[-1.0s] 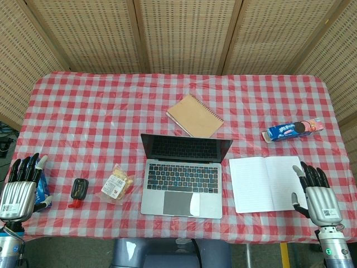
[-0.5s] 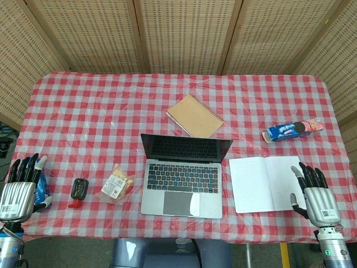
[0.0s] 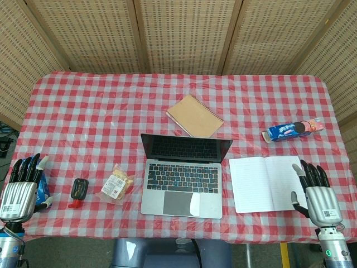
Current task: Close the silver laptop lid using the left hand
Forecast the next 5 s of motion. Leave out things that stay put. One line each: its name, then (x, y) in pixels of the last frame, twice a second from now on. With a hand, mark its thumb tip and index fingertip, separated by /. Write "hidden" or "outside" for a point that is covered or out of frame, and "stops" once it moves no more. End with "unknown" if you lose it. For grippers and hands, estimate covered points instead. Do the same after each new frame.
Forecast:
silver laptop: (184, 176) (184, 176) (184, 176) (184, 176) (184, 176) (184, 176) (184, 177) (183, 181) (183, 186) stops
left robot hand: (52, 198)/(47, 156) (66, 189)/(67, 152) (96, 159)/(111, 135) (132, 141)/(155, 120) (163, 134)/(183, 120) (177, 137)/(191, 128) (181, 139)/(190, 138) (182, 145)/(189, 148) (180, 160)/(186, 163) (176, 177)/(182, 181) (171, 190)/(177, 194)
right robot hand: (293, 193)/(293, 165) (296, 189)/(298, 162) (306, 184)/(310, 158) (315, 182)/(321, 155) (321, 180)/(328, 154) (323, 180)/(331, 153) (323, 180)/(331, 152) (323, 180)/(331, 153) (321, 180)/(329, 153) stops

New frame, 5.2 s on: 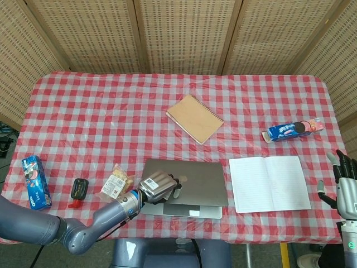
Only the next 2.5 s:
left robot hand: (170, 193)/(175, 197) (170, 203)/(175, 206) (168, 206)/(172, 209) (162, 194)/(171, 184) (155, 178)/(170, 153) (80, 176)/(83, 145)
right robot hand: (321, 181)/(328, 154) (321, 181)/(329, 154) (322, 181)/(330, 154) (320, 181)/(328, 154) (318, 181)/(325, 154) (309, 185)/(313, 157)

